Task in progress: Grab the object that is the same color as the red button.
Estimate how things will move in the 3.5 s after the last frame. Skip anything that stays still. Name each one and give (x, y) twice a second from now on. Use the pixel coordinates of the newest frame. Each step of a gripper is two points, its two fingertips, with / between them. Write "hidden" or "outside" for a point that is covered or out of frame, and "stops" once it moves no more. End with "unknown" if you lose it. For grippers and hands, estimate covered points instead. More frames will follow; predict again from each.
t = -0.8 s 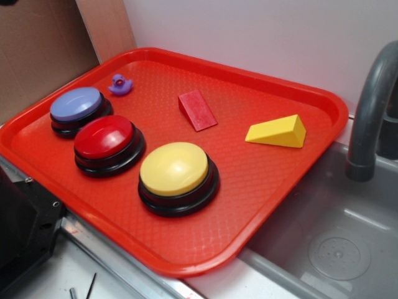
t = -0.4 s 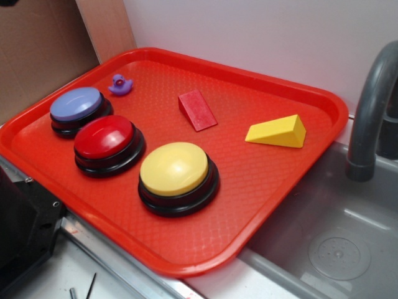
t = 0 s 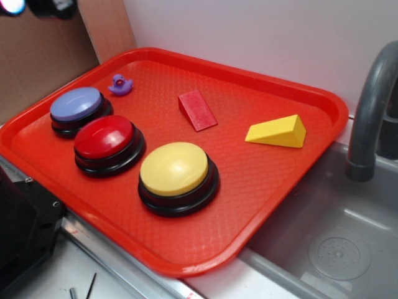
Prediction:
red wedge block: (197, 110) (197, 110) (197, 110) (197, 110) (199, 108) (198, 108) (180, 83) (157, 26)
robot's right gripper: (21, 15)/(63, 16) (94, 52)/(148, 41) (150, 91)/(200, 81) (177, 105)/(222, 93) (178, 108)/(220, 97) (185, 108)/(218, 99) (175, 87)/(210, 85) (152, 14)/(187, 12)

